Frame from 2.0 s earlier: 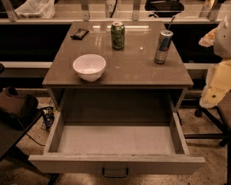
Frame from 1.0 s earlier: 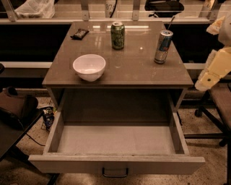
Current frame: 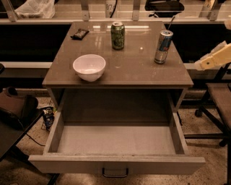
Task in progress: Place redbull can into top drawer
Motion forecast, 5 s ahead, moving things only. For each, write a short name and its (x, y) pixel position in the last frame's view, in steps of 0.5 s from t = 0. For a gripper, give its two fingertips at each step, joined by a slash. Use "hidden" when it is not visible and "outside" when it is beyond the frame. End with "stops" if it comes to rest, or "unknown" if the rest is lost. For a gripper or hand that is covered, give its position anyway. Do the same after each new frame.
robot gripper: (197, 66)/(226, 23) (195, 65)/(224, 23) (188, 59)/(218, 22) (178, 50)/(209, 22) (173, 47)/(202, 25) (167, 47)/(196, 29) (161, 48)/(189, 31) (155, 47)/(182, 30) (151, 50)/(176, 34) (151, 47)/(169, 35) (152, 43)/(162, 36)

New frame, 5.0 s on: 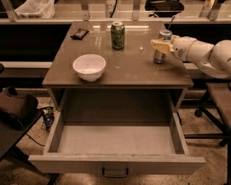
blue and silver Red Bull can: (162, 46) (164, 41) (165, 35) (166, 35) (165, 44) (148, 73) (142, 83) (129, 92) (109, 102) (94, 107) (87, 112)
robot gripper: (152, 43)/(162, 36) (153, 37)/(163, 30) (154, 31)/(164, 23) (153, 31)/(164, 22) (151, 40)/(162, 30) (135, 71)/(145, 60) (129, 81)/(140, 70) (117, 90)/(127, 80) (97, 102)/(106, 91) (83, 109)/(90, 97) (77, 116)/(81, 103)

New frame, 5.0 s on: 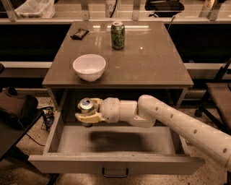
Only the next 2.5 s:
blue and silver Red Bull can: (87, 112) (84, 122) (84, 126) (84, 127) stops
robot gripper: (77, 116)/(81, 103) (74, 126)/(79, 113) (73, 129)/(79, 116) (73, 131)/(80, 115) (73, 135)/(81, 111) (72, 139)/(83, 108)

